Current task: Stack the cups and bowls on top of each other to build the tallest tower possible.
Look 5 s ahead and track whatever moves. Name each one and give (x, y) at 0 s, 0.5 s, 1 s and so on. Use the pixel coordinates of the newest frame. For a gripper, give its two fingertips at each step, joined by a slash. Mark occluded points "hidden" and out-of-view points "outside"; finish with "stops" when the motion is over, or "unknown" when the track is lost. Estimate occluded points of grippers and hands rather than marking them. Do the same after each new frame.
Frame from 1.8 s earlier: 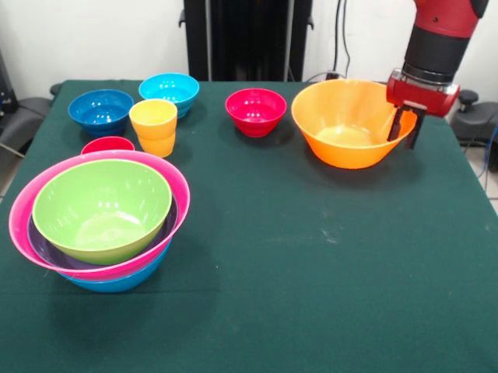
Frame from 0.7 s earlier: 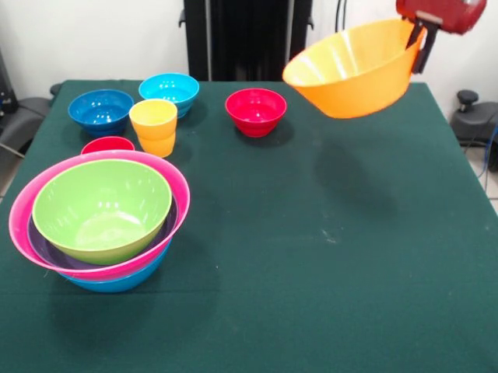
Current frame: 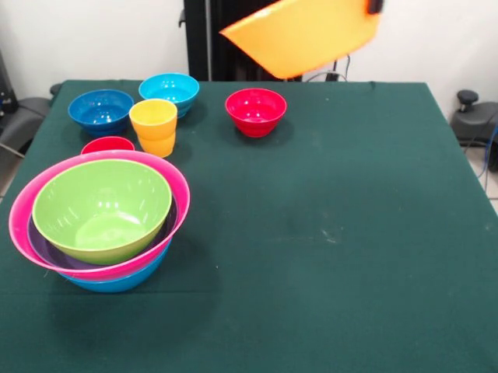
large orange bowl: (304, 28) (252, 18) (185, 48) (188, 82) (190, 103) (190, 108) (189, 107) (187, 102) (151, 97) (96, 95) (99, 117)
gripper: (368, 10)/(368, 10) (292, 2)/(292, 2) (233, 34)/(233, 34) (236, 76)/(236, 76) (247, 91)/(247, 91) (245, 93)/(245, 93) (247, 91)/(247, 91) (245, 84)/(245, 84) (205, 76)/(205, 76) (141, 74)/(141, 74) (147, 100)/(147, 100)

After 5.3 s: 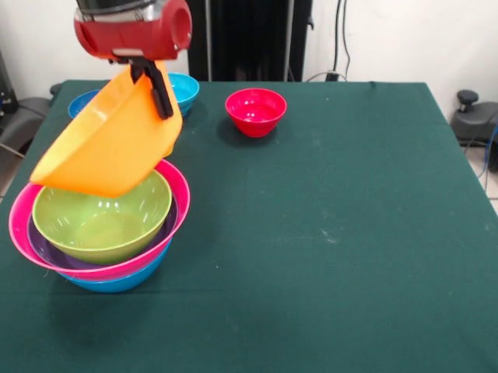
large orange bowl: (110, 133) (107, 147) (103, 150) (98, 154) (79, 154) (81, 165) (102, 186) (104, 182) stops
light green bowl: (102, 211) (111, 209) stops
gripper: (160, 119)/(160, 119) (165, 130)/(165, 130) (158, 129)/(158, 129) (149, 137)/(149, 137) (125, 134)/(125, 134) (103, 121)/(101, 121) (114, 118)/(82, 118) (104, 106)/(70, 106) (103, 96)/(69, 97) (141, 43)/(99, 44) (207, 13)/(160, 16)

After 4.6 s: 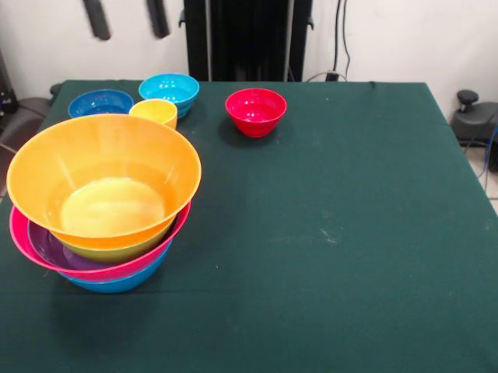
gripper: (152, 34)/(109, 36) (213, 16)/(166, 18) (214, 46)/(168, 48) (205, 65)/(161, 66) (212, 55)/(172, 56) (211, 44)/(171, 43) (244, 60)/(204, 60) (285, 73)/(246, 72) (296, 83)/(257, 81) (284, 127)/(250, 124) (290, 129)/(260, 125)

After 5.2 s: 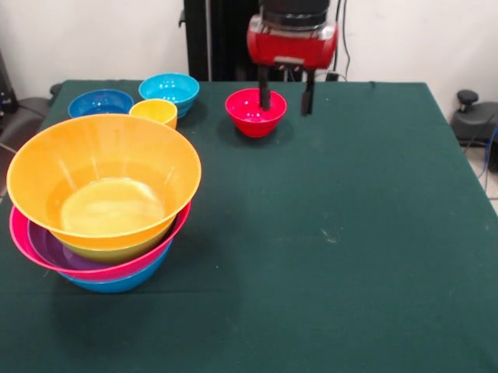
gripper: (305, 111)/(274, 107) (321, 78)/(290, 73) (291, 118)/(262, 113) (289, 129)/(262, 123) (296, 111)/(269, 106) (299, 103)/(272, 98) (300, 100)/(274, 95) (299, 107)/(273, 102) (295, 127)/(271, 122) (298, 136)/(276, 131) (303, 136)/(279, 132)

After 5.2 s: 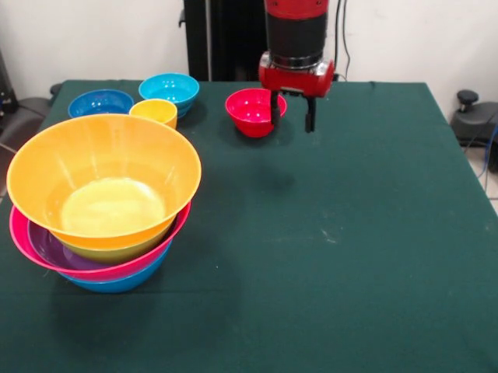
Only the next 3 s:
gripper: (306, 132)/(282, 127) (324, 137)/(297, 131) (340, 169)/(308, 163) (351, 119)/(317, 114) (348, 64)/(313, 60) (332, 20)/(299, 17) (313, 2)/outside

